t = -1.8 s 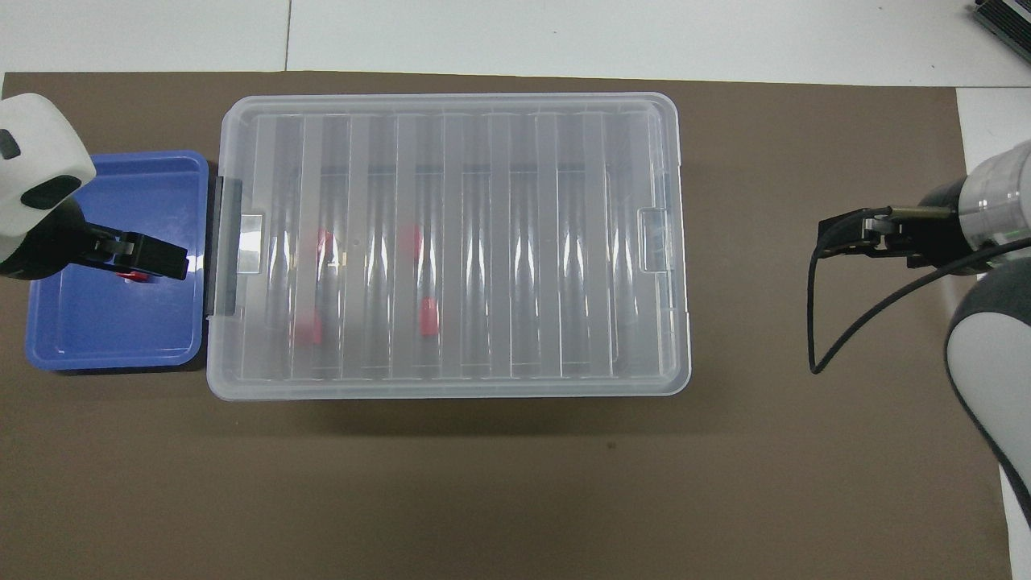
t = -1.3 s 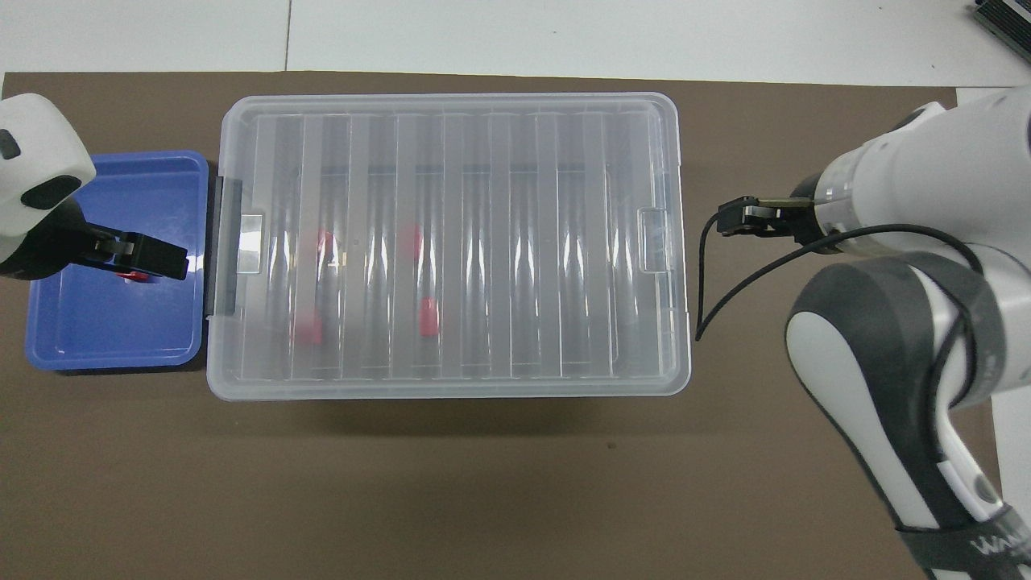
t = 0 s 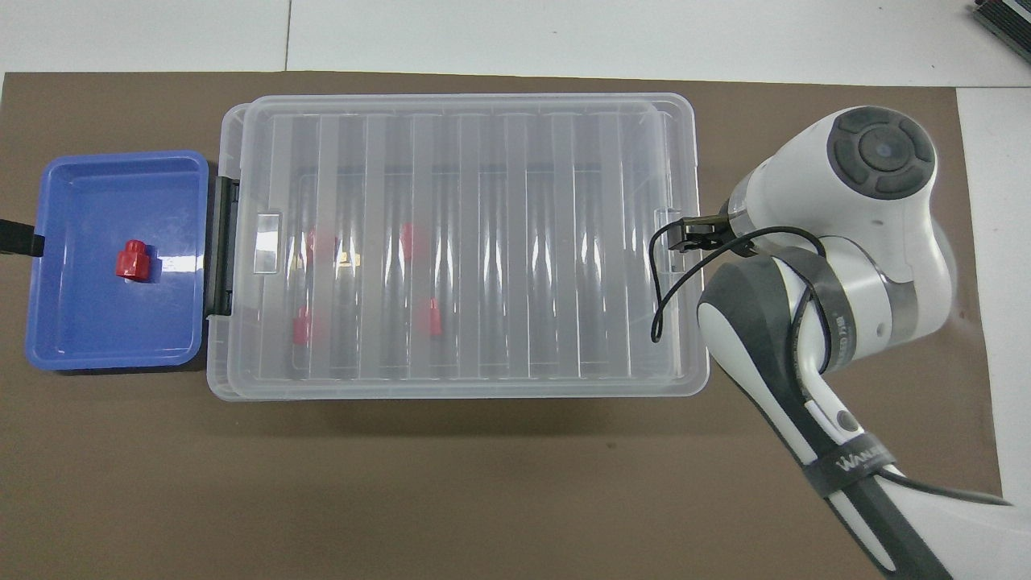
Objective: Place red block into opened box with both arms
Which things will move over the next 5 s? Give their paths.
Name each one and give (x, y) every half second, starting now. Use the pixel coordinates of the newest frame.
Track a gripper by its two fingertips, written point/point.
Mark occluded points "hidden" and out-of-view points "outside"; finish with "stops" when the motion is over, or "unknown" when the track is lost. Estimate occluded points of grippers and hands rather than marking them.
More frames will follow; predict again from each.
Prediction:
clear plastic lid: (467, 245) (532, 245) (582, 245) (614, 245) (630, 245) stops
red block: (134, 261) (134, 261) (134, 261) (134, 261) (134, 261) (116, 254) (126, 236) (243, 239) (308, 272) (322, 291) (340, 292)
robot's left gripper: (30, 243)/outside (126, 229)/(57, 225) (127, 254)/(65, 251) (150, 267)/(93, 264) (140, 266)/(118, 265) (132, 267)/(110, 266) (95, 240)/(70, 243) (276, 234)/(250, 243) (332, 272)/(309, 280) (331, 287)/(309, 294) (342, 287)/(321, 294)
robot's right gripper: (751, 243)/(687, 246) (813, 230)/(749, 248) (859, 222)/(801, 251) (887, 222)/(831, 254) (891, 221)/(834, 253) (892, 230)/(821, 252) (884, 228)/(801, 229) (896, 263)/(811, 253) (915, 262)/(826, 251) stops

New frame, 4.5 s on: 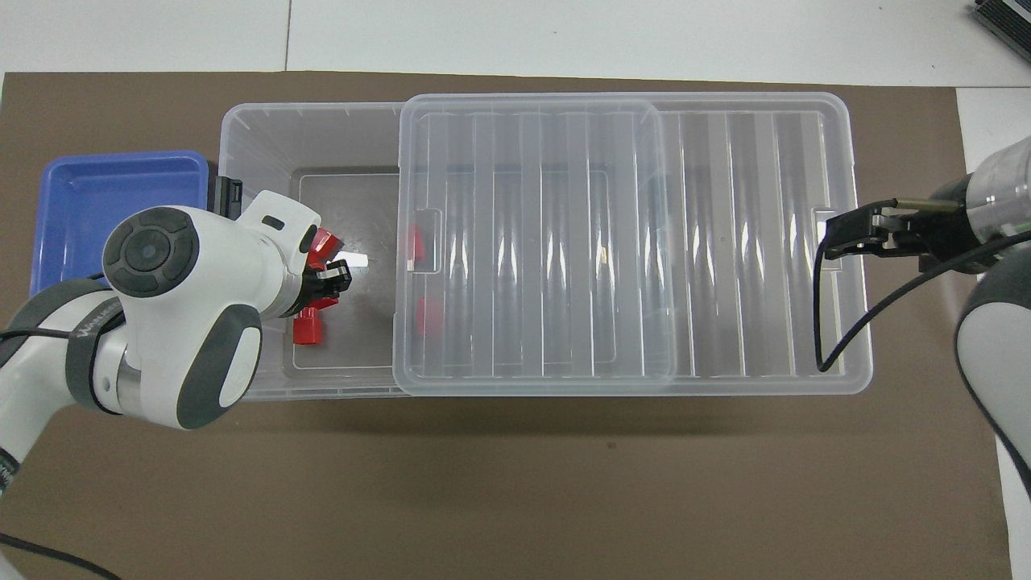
clear plastic lid: (630, 245) (630, 245) (630, 245) (630, 245) (630, 245) (630, 245) (611, 245) (538, 245) (472, 245) (453, 245) (451, 245)
red block: (322, 292) (342, 292) (354, 292) hidden (361, 288) stops
robot's left gripper: (331, 288)/(310, 296) (346, 287)/(324, 294) (364, 290)/(344, 296) (371, 291)/(350, 296) (377, 289)/(334, 298) (326, 272)/(275, 283) (169, 252)/(109, 257) (81, 262)/(2, 257) (68, 256)/outside (85, 268)/outside (128, 288)/(40, 265)
robot's right gripper: (920, 262)/(832, 250) (919, 262)/(832, 250) (918, 252)/(831, 240) (917, 222)/(837, 208) (918, 210)/(891, 204) (884, 224)/(883, 224) (854, 221)/(854, 221) (769, 224)/(768, 224) (705, 237)/(705, 237) (694, 238)/(693, 238) (691, 234)/(691, 234)

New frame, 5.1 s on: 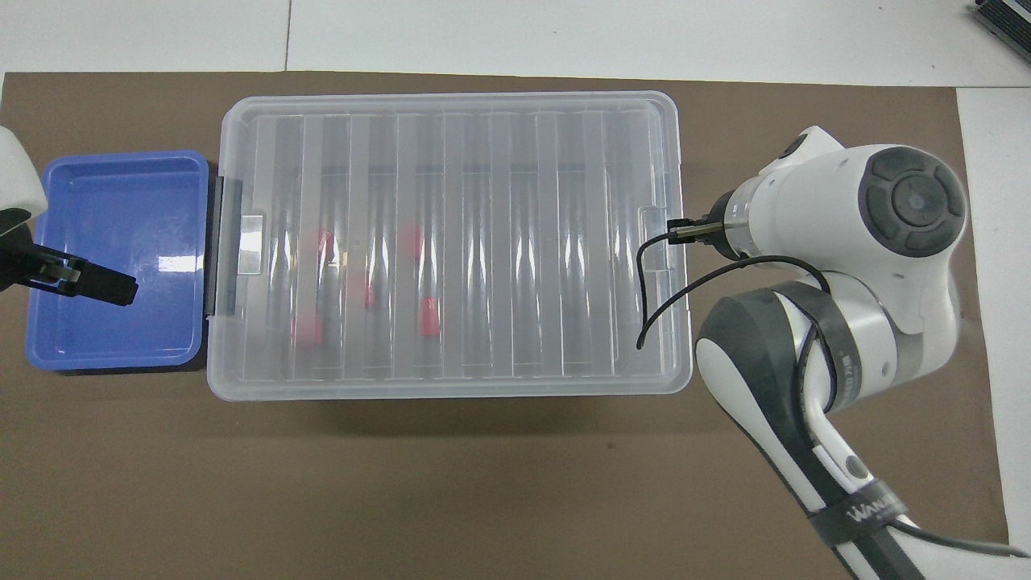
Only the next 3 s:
robot's right gripper: (693, 232)/(693, 232) (752, 246)/(747, 245) (864, 256)/(798, 245) (927, 263)/(841, 246) (925, 275)/(837, 258) stops

